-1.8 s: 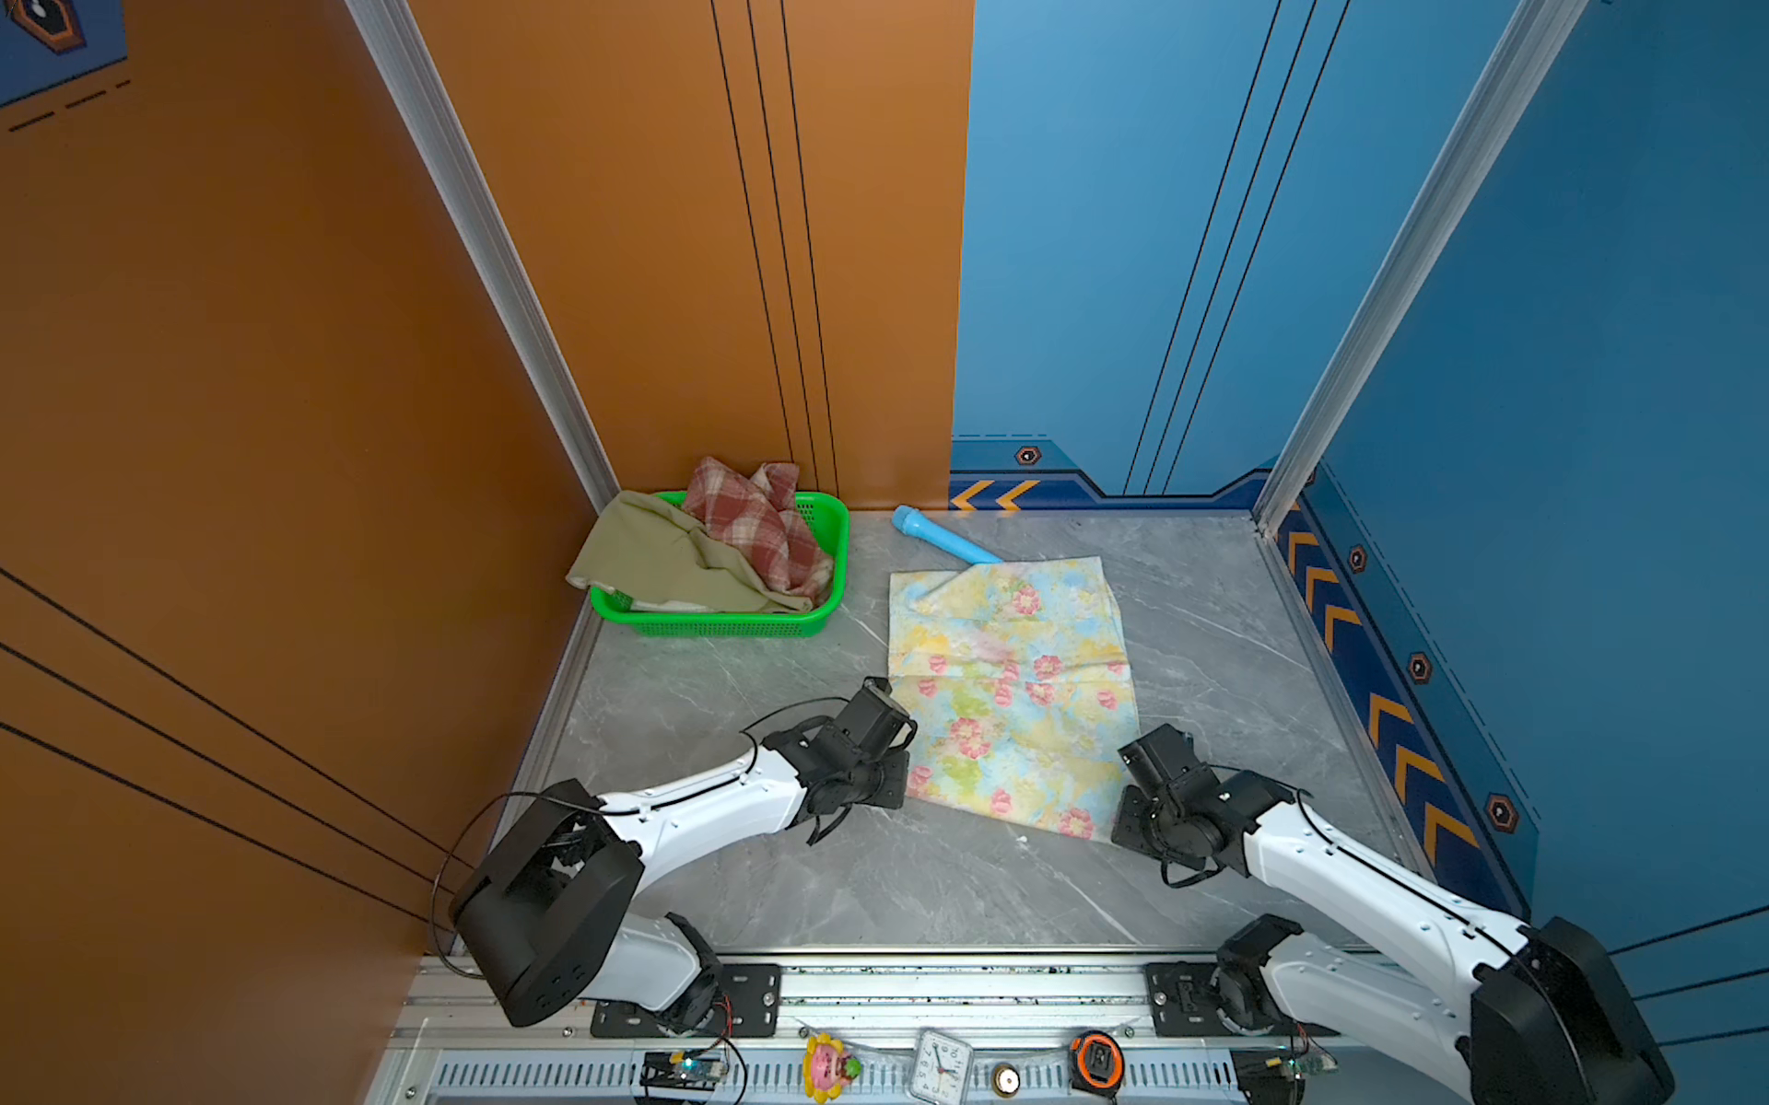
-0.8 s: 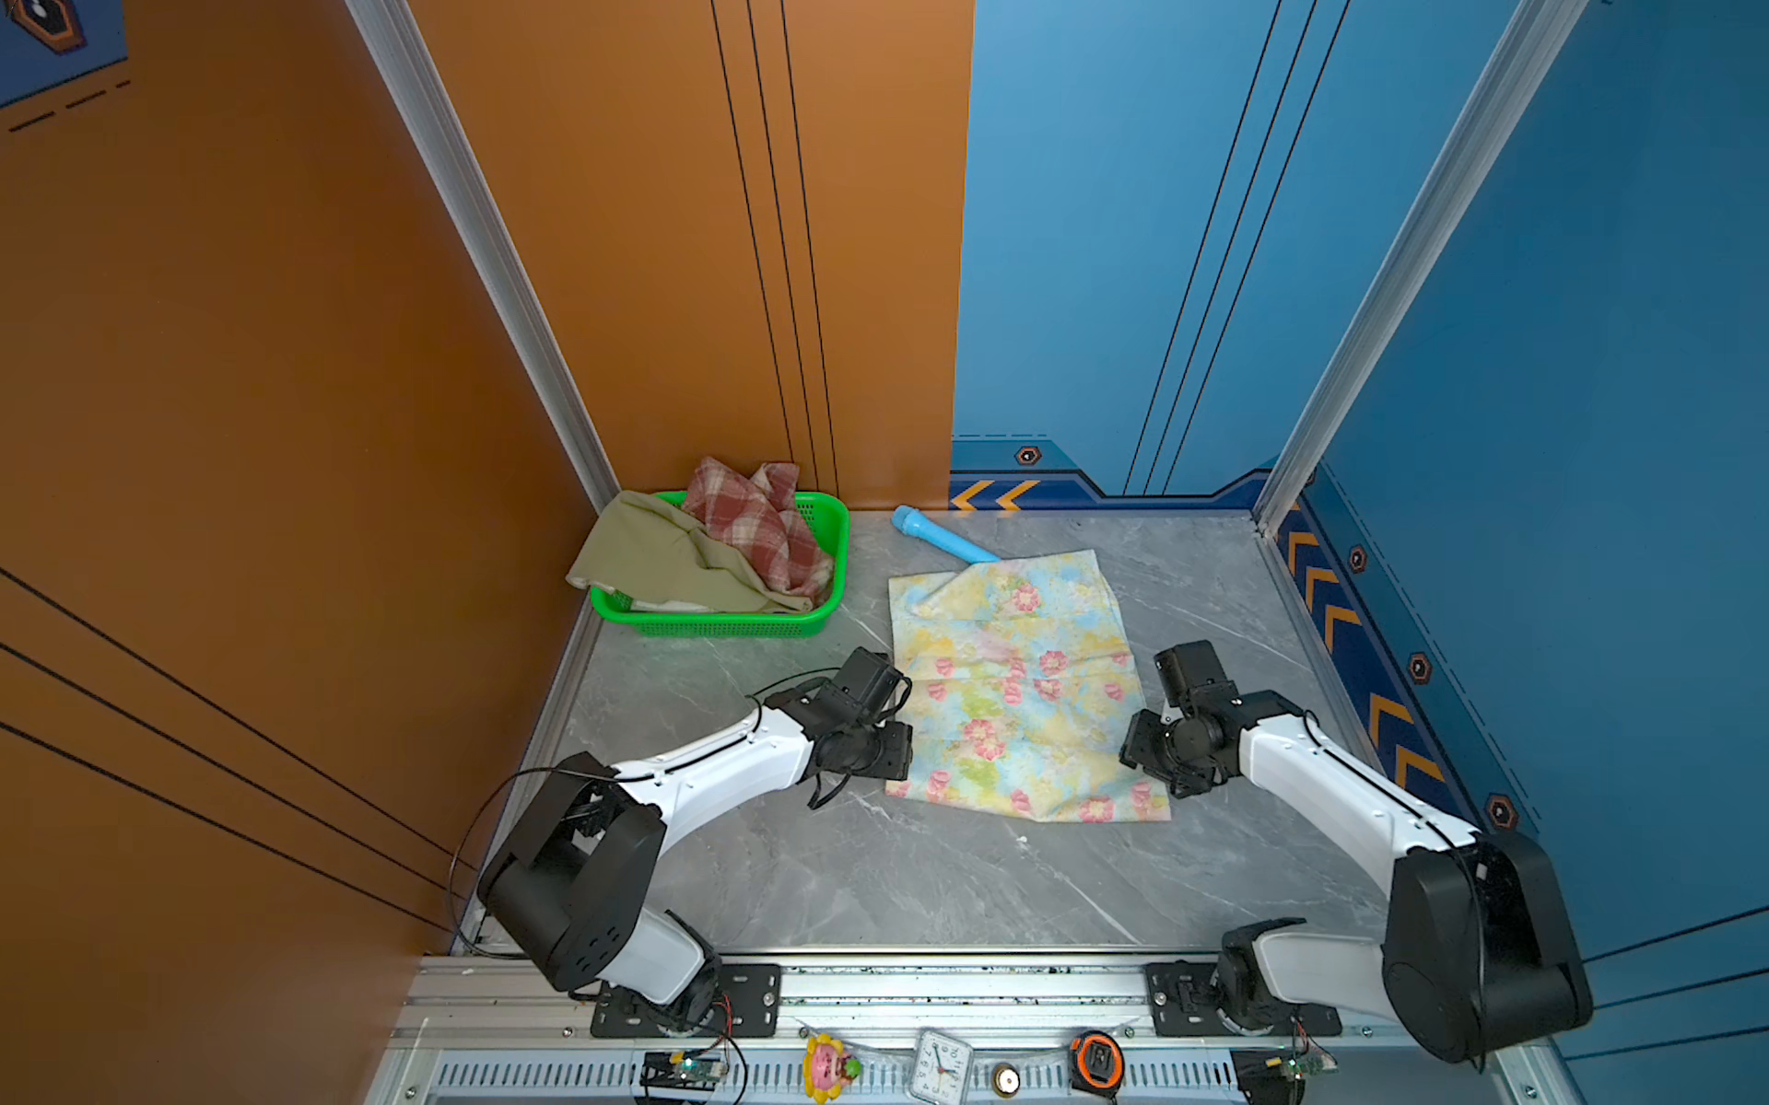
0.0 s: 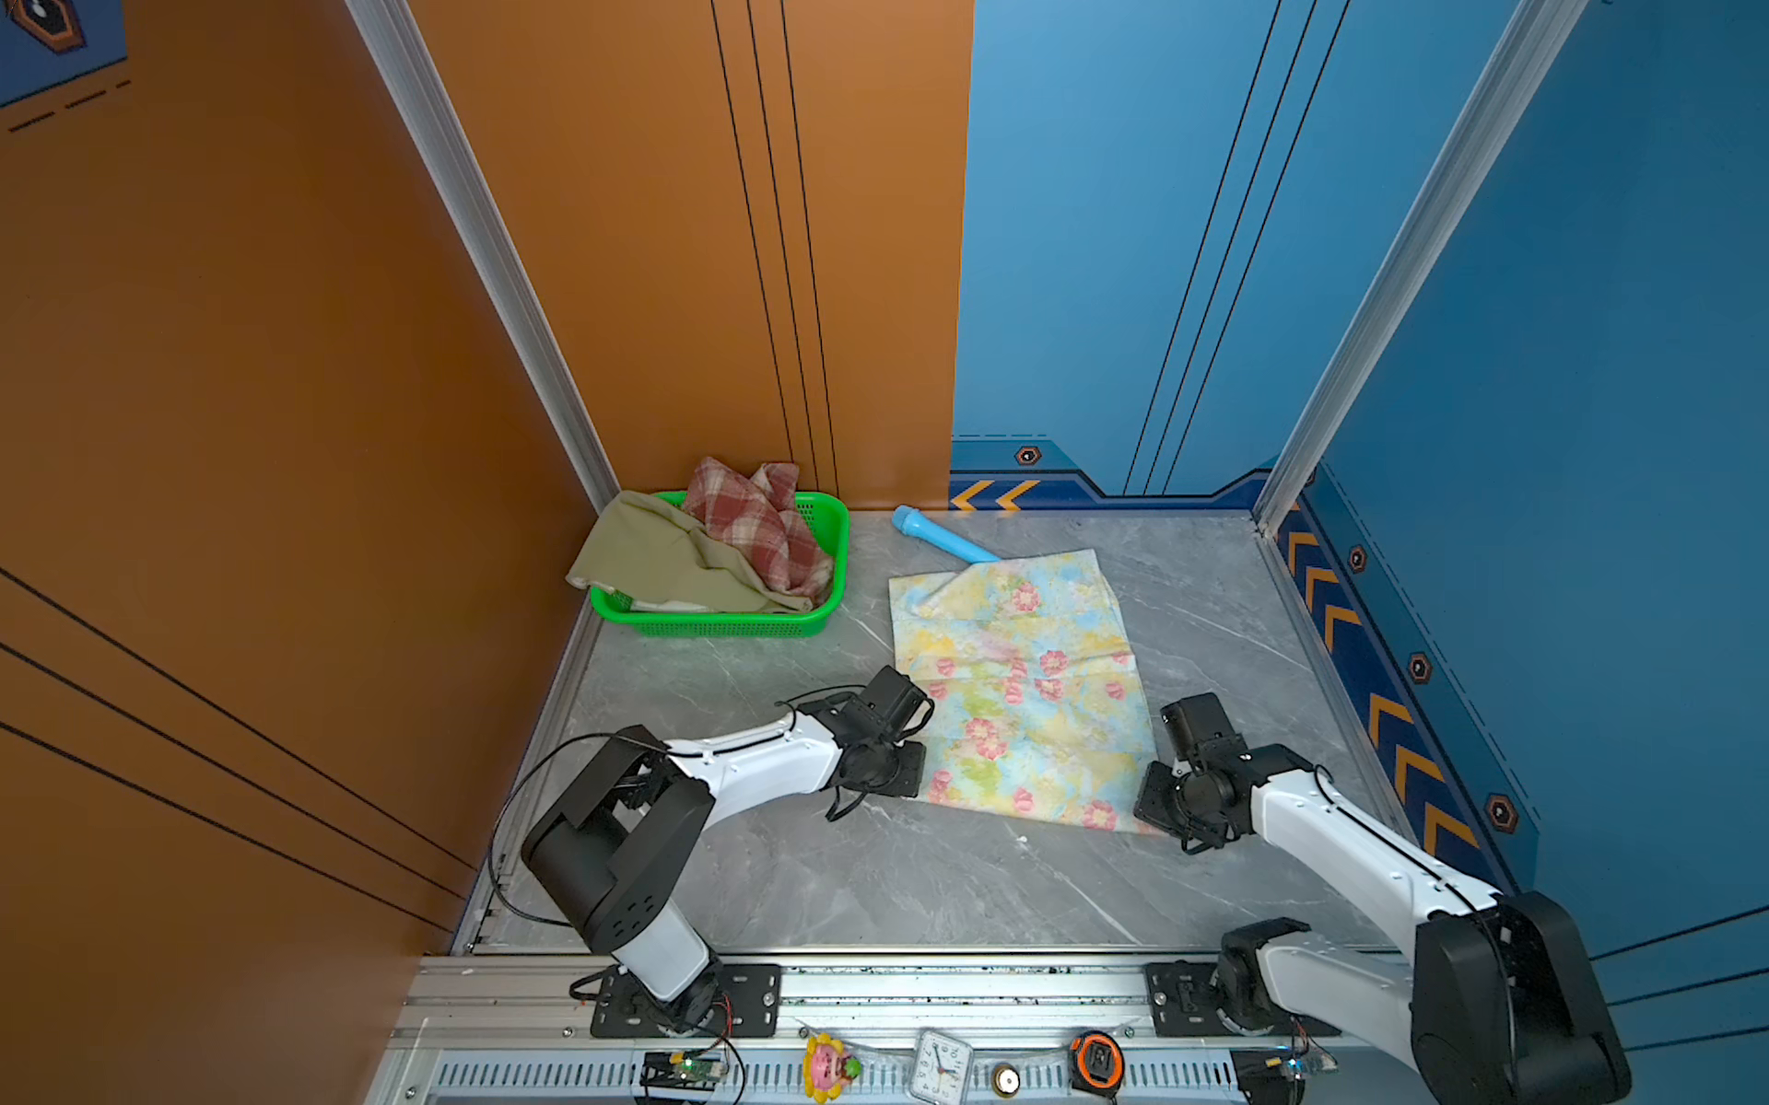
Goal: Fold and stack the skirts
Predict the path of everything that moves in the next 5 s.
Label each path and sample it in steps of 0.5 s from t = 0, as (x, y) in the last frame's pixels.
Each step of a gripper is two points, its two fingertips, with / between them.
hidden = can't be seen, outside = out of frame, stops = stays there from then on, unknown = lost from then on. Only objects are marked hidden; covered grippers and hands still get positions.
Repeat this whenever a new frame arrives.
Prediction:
robot's left gripper: (906, 778)/(907, 778) (924, 724)/(925, 724) (928, 714)/(929, 714) (923, 713)/(924, 713) (901, 742)/(902, 742) (839, 802)/(888, 799) (850, 796)/(893, 792) (865, 790)/(900, 786) (876, 796)/(895, 793) stops
robot's right gripper: (1152, 815)/(1153, 816) (1150, 786)/(1173, 798) (1147, 808)/(1179, 824) (1159, 822)/(1160, 822) (1151, 758)/(1152, 759) (1130, 755)/(1163, 771) (1145, 804)/(1176, 821) (1150, 825)/(1179, 843) (1150, 831)/(1176, 848) (1143, 824)/(1161, 837) (1128, 826)/(1150, 841)

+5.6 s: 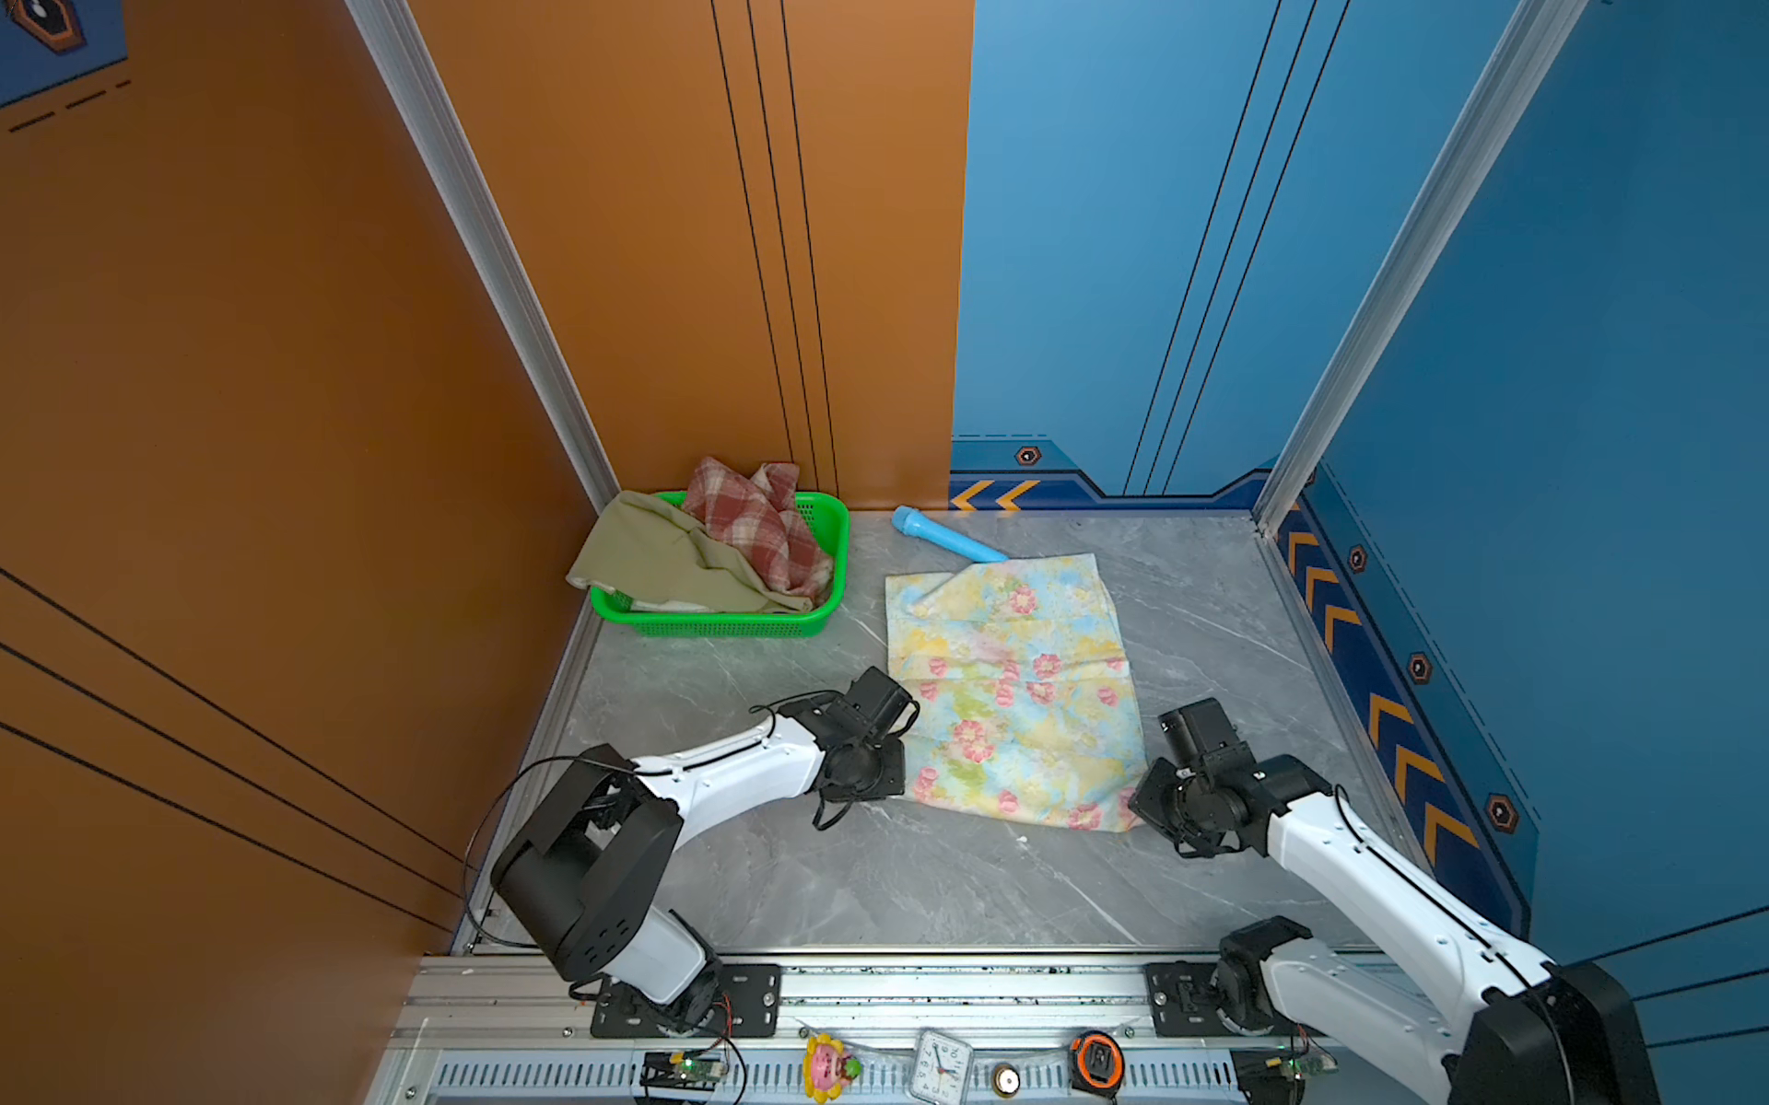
robot's left gripper: (884, 784)/(885, 784) (895, 803)/(896, 803) (892, 657)/(893, 657) (904, 496)/(905, 496) (893, 780)/(894, 780) (875, 811)/(876, 811) (882, 723)/(883, 723) (834, 693)/(890, 676) (869, 688)/(927, 694) (907, 657)/(956, 677) (903, 676)/(941, 683)
robot's right gripper: (1145, 811)/(1146, 812) (1194, 756)/(1195, 757) (1244, 606)/(1245, 606) (1249, 393)/(1250, 394) (1195, 706)/(1196, 707) (1161, 744)/(1162, 745) (1127, 663)/(1127, 664) (1087, 613)/(1129, 636) (1104, 637)/(1148, 658) (1108, 645)/(1152, 666) (1098, 660)/(1139, 681)

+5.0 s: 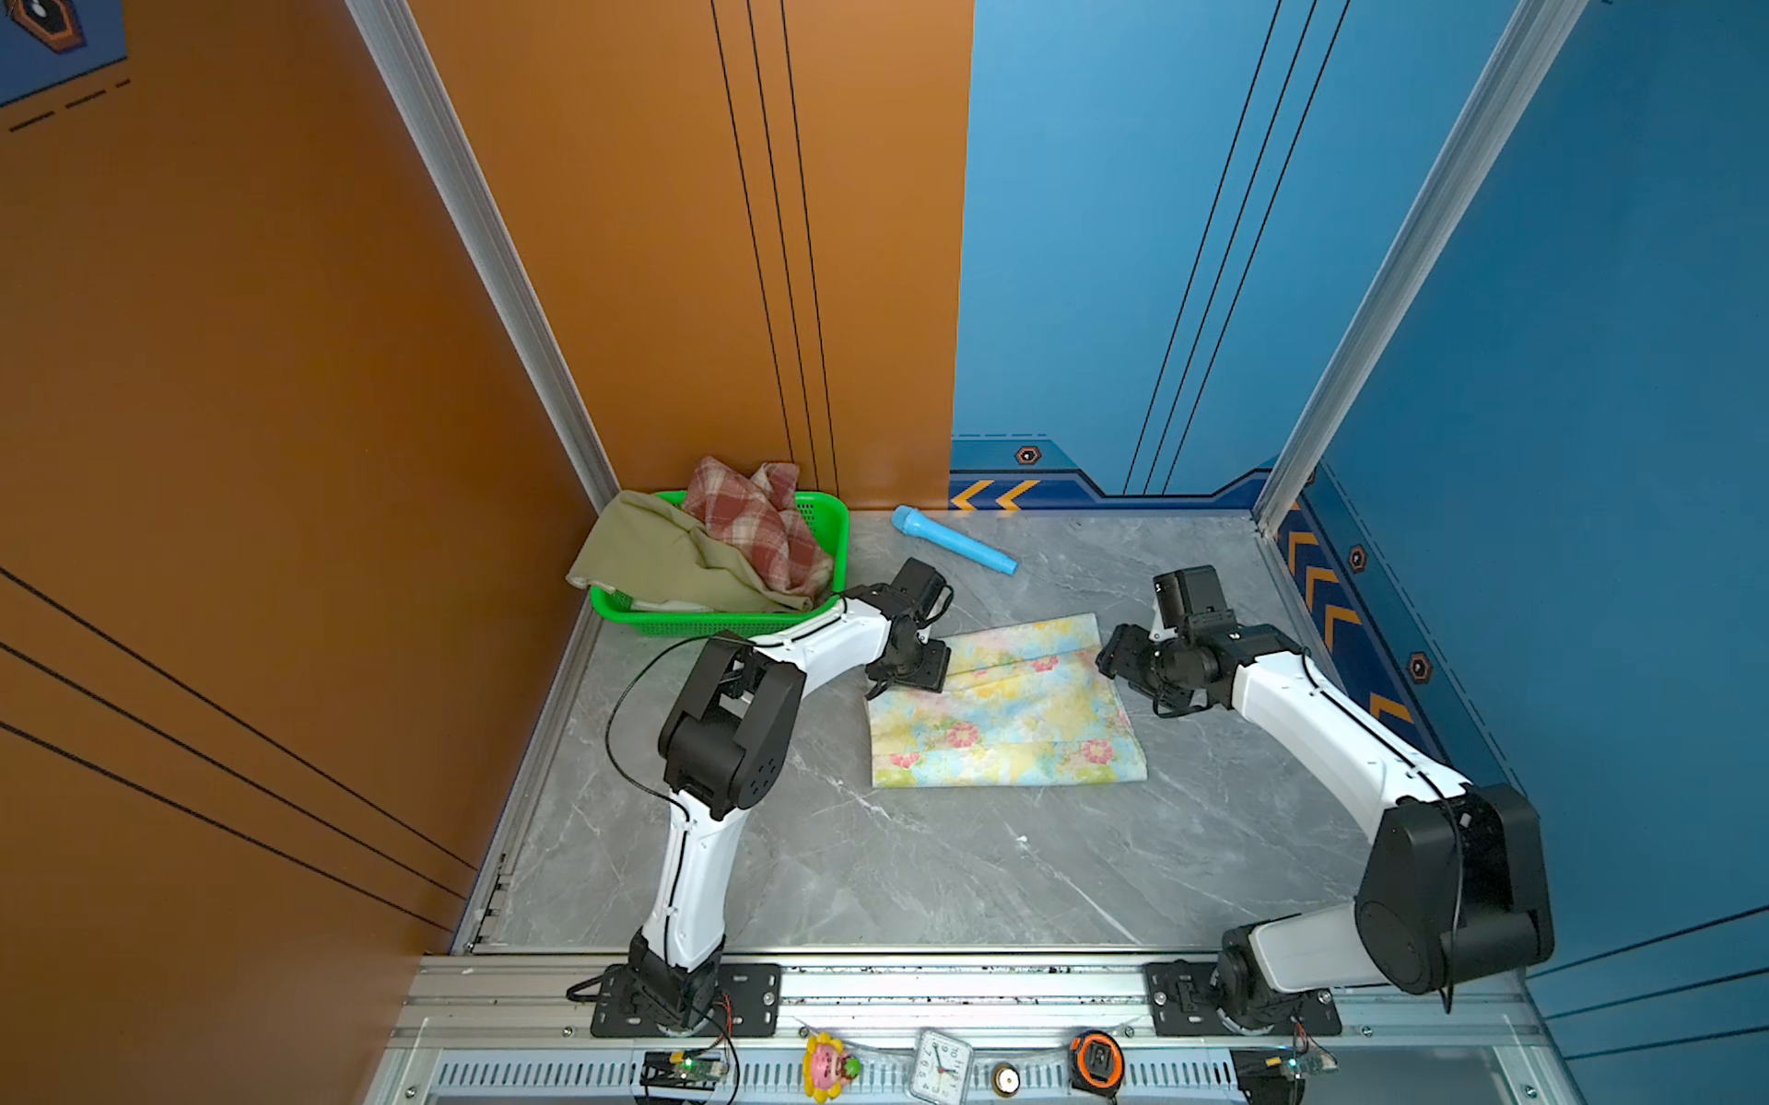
pastel floral skirt: (1003, 710) (1019, 732) (1018, 744) (1003, 740) (1006, 738) (1011, 733) (1017, 727) (1020, 724) (1019, 724) (1013, 718) (997, 692)
robot's left gripper: (903, 676)/(941, 683) (903, 719)/(944, 714) (933, 767)/(976, 764) (965, 758)/(1020, 762) (881, 715)/(918, 713) (883, 760)/(908, 759) (967, 796)/(996, 800) (968, 763)/(1018, 770) (889, 675)/(934, 673) (874, 694)/(915, 695) (884, 777)/(927, 782)
robot's right gripper: (1098, 660)/(1139, 681) (1083, 695)/(1122, 715) (1012, 651)/(1047, 663) (1015, 592)/(1056, 605) (1116, 655)/(1157, 679) (1092, 690)/(1126, 712) (993, 629)/(1030, 644) (1101, 594)/(1147, 613) (1141, 722)/(1185, 749) (1114, 732)/(1155, 759) (1080, 639)/(1124, 660)

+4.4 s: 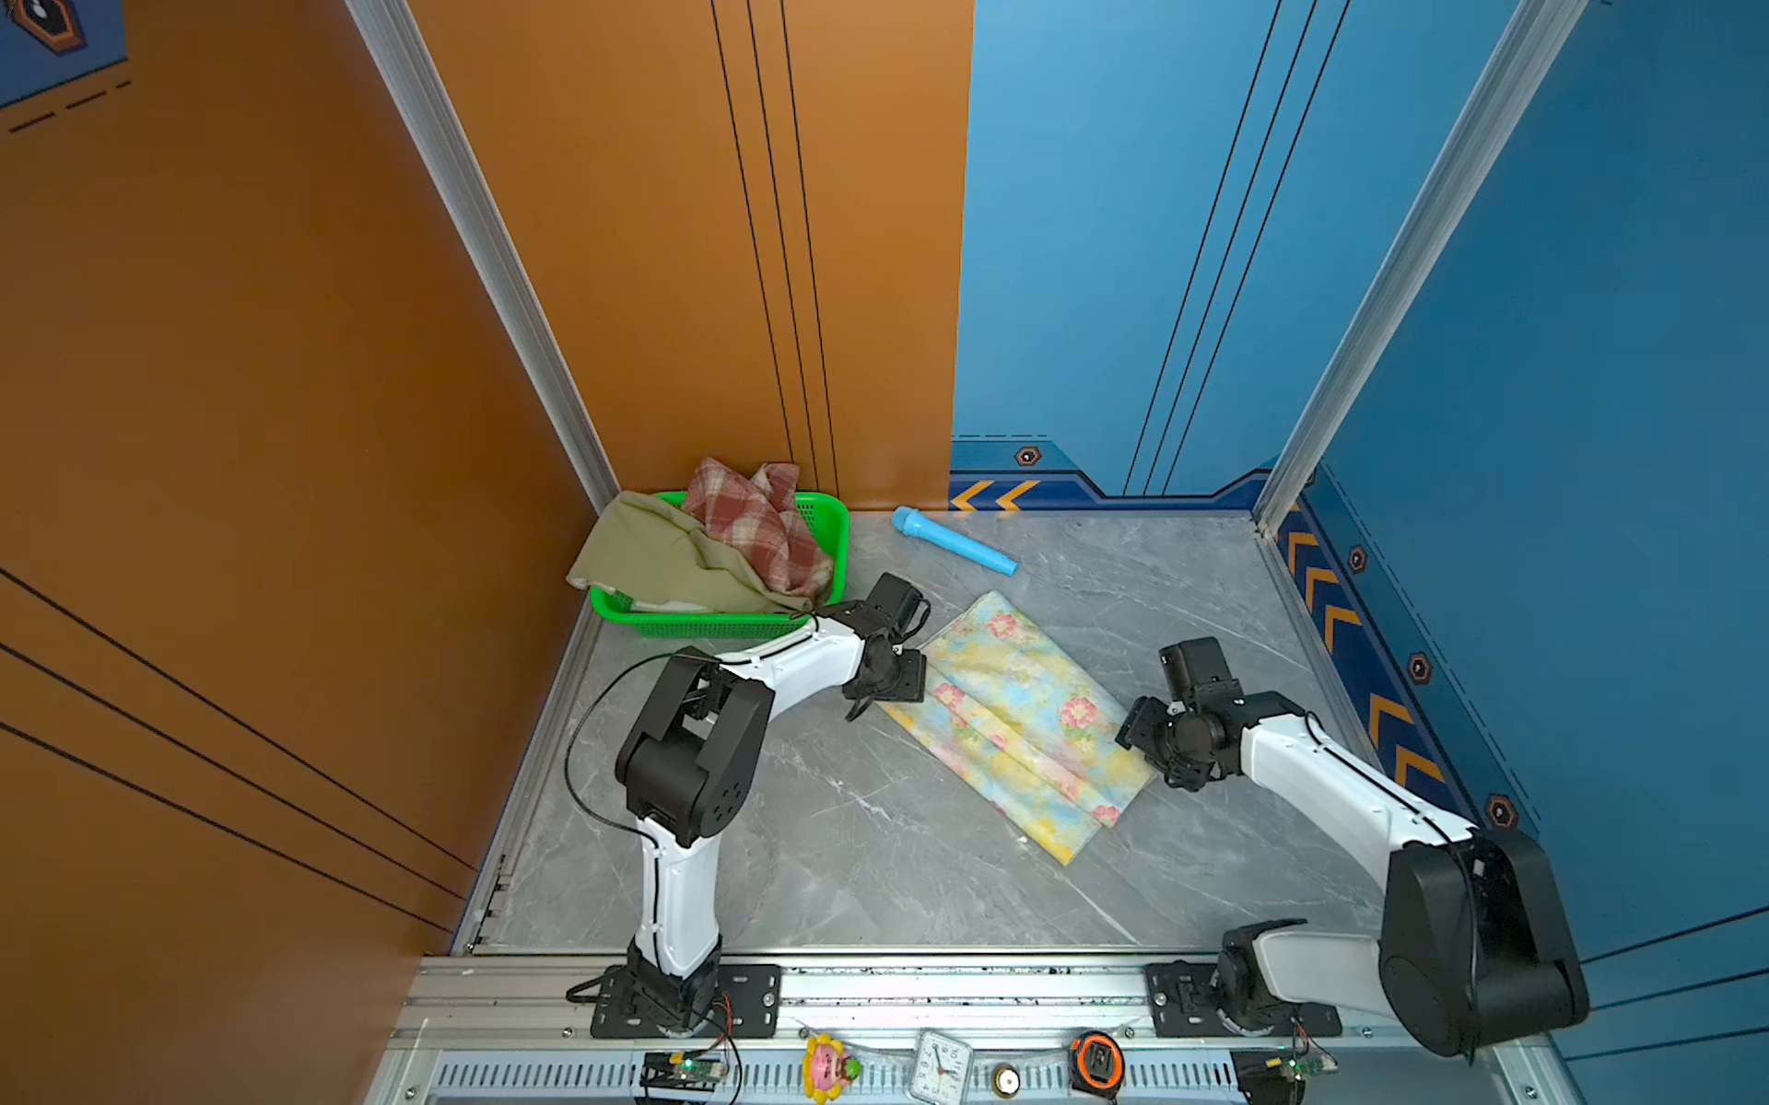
pastel floral skirt: (1017, 724) (998, 693) stops
robot's left gripper: (876, 688)/(917, 689) (881, 755)/(923, 759) (868, 745)/(918, 743) (871, 674)/(913, 671) (880, 670)/(910, 671) (894, 649)/(894, 649) (870, 645)/(893, 644) (865, 668)/(892, 667) (884, 668)/(885, 668) (880, 614)/(881, 614) (857, 683)/(858, 683)
robot's right gripper: (1120, 735)/(1161, 763) (1083, 654)/(1124, 675) (1117, 652)/(1162, 672) (1115, 719)/(1150, 737) (1103, 723)/(1126, 734) (1101, 709)/(1102, 709) (1100, 683)/(1102, 683) (1094, 685)/(1100, 688) (1100, 696)/(1102, 697) (1113, 673)/(1114, 673) (1097, 755)/(1125, 764)

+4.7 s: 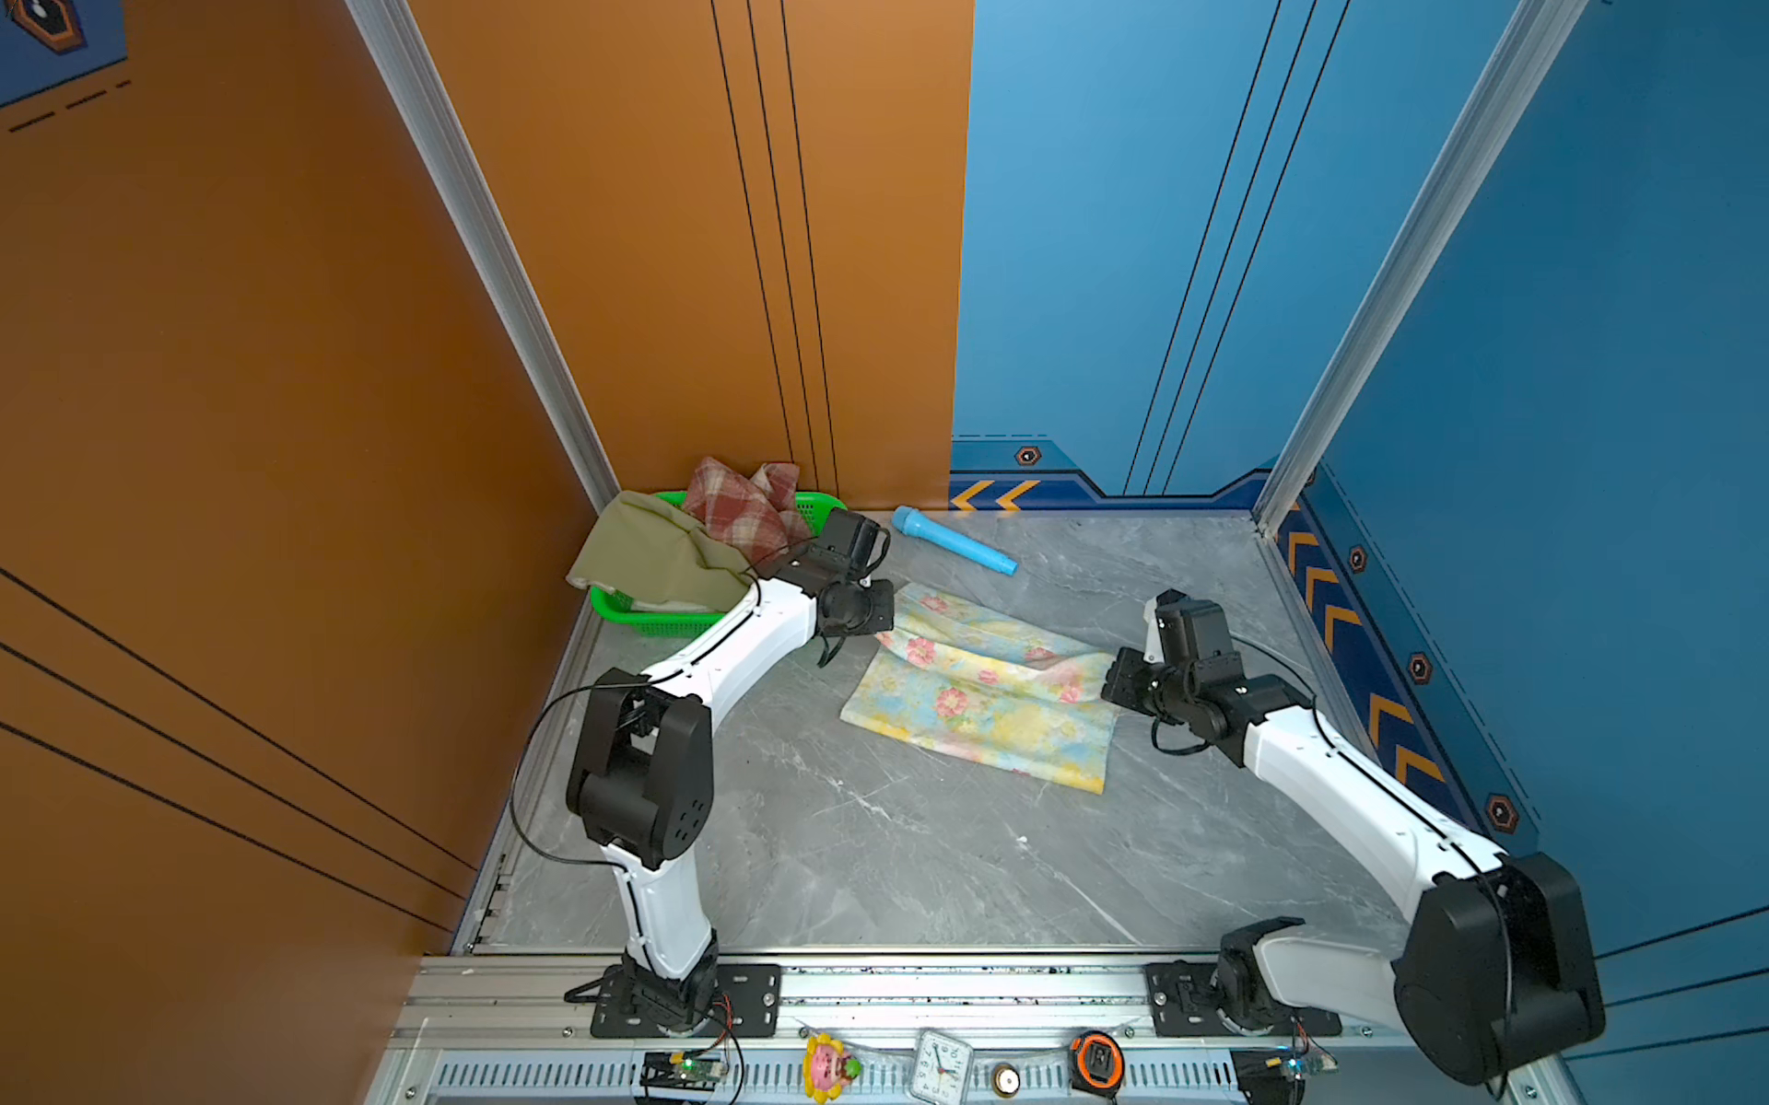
pastel floral skirt: (990, 688) (987, 692) (985, 695) (982, 696) (981, 699) (984, 710) (984, 713) (984, 715) (982, 715) (972, 715) (959, 715)
robot's left gripper: (874, 617)/(875, 617) (857, 699)/(858, 699) (862, 695)/(862, 695) (866, 661)/(867, 661) (858, 699)/(859, 699) (852, 733)/(853, 733) (854, 737)/(854, 737) (856, 738)/(857, 738) (853, 733)/(854, 733) (844, 710)/(845, 710) (836, 742)/(837, 742)
robot's right gripper: (1109, 677)/(1110, 677) (1098, 760)/(1132, 771) (1083, 746)/(1099, 752) (1084, 700)/(1085, 701) (1094, 751)/(1095, 751) (1095, 784)/(1099, 785) (1076, 686)/(1108, 697) (1040, 689)/(1072, 703) (1042, 688)/(1079, 704) (1021, 677)/(1062, 689) (1027, 756)/(1067, 764)

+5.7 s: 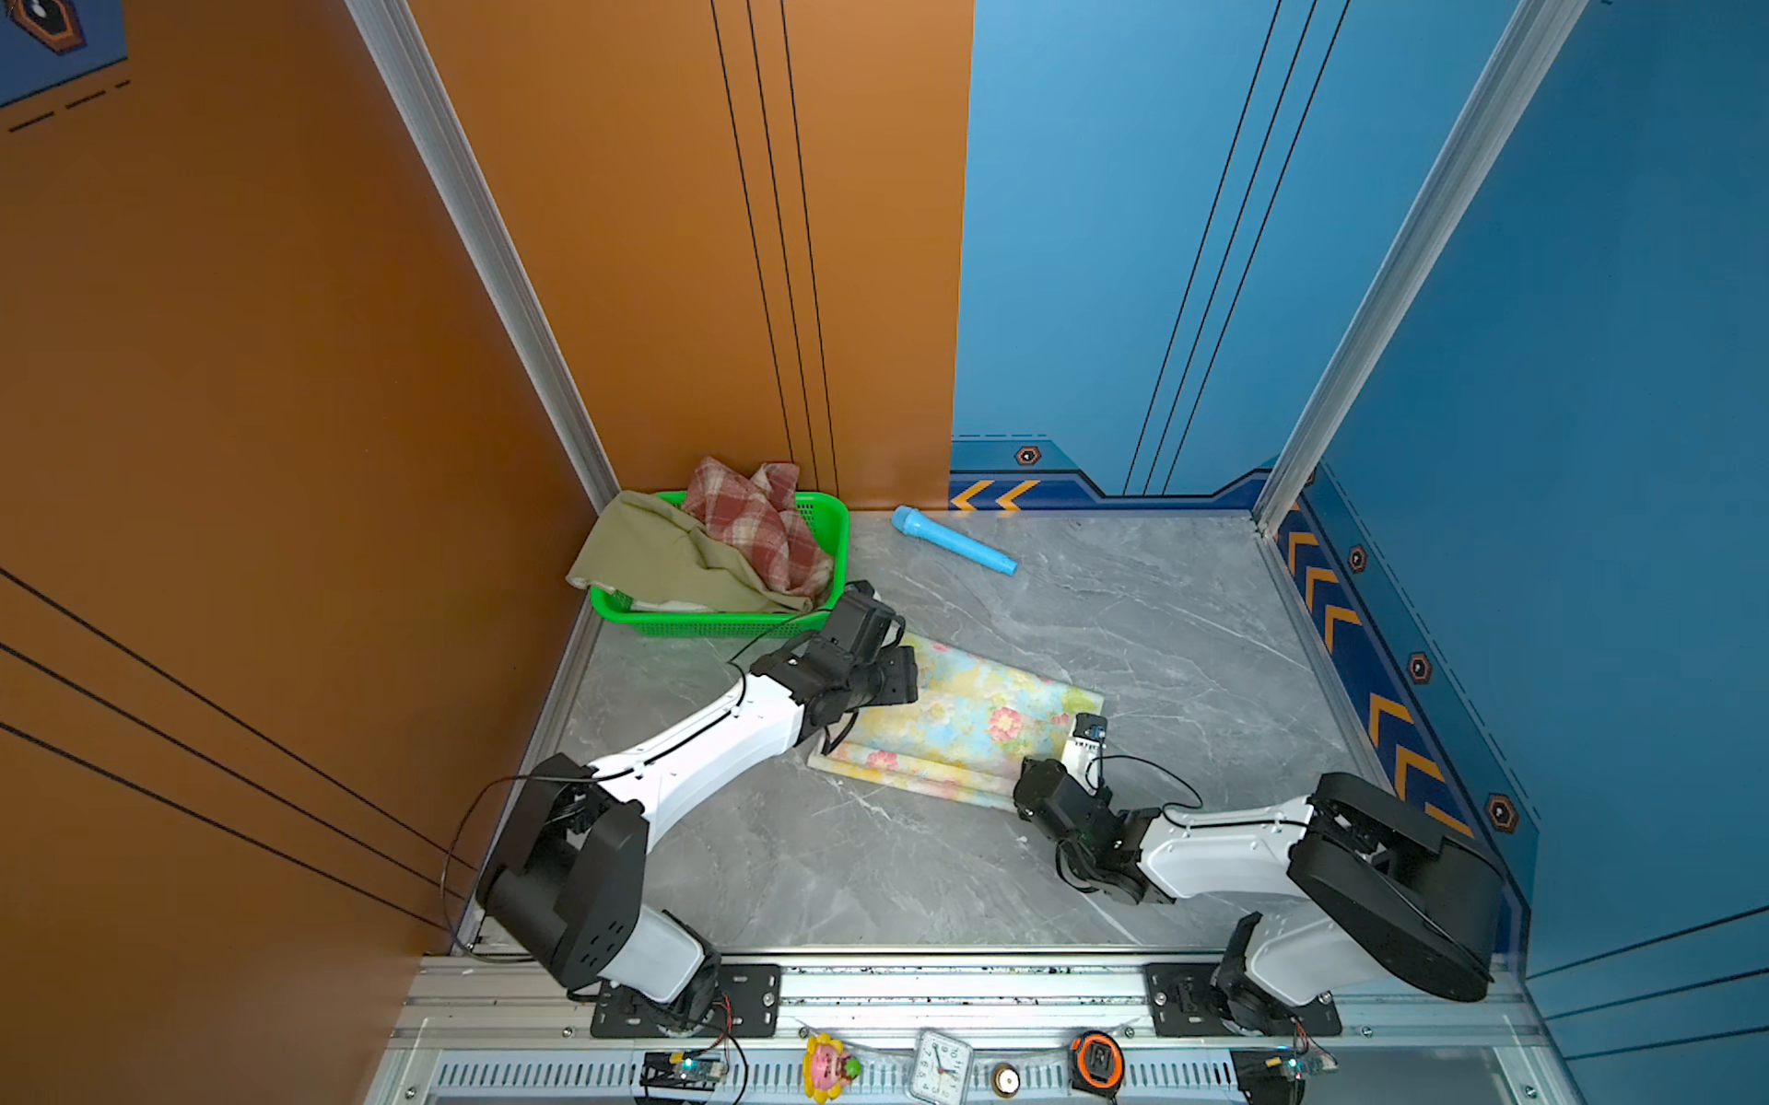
robot's left gripper: (871, 676)/(917, 672) (988, 682)/(1027, 676) (1016, 675)/(1048, 667) (948, 649)/(978, 637) (978, 673)/(1009, 665) (979, 681)/(1010, 672) (972, 666)/(1013, 658) (867, 675)/(916, 668) (805, 725)/(851, 712) (830, 717)/(832, 716) (884, 714)/(886, 714)
robot's right gripper: (1026, 763)/(1063, 772) (1032, 767)/(1067, 777) (1035, 768)/(1070, 778) (1057, 772)/(1090, 783) (1082, 701)/(1115, 717) (1023, 718)/(1047, 729) (1052, 709)/(1082, 722) (1050, 715)/(1087, 732) (1038, 737)/(1069, 754) (1045, 741)/(1047, 742) (1085, 699)/(1087, 700)

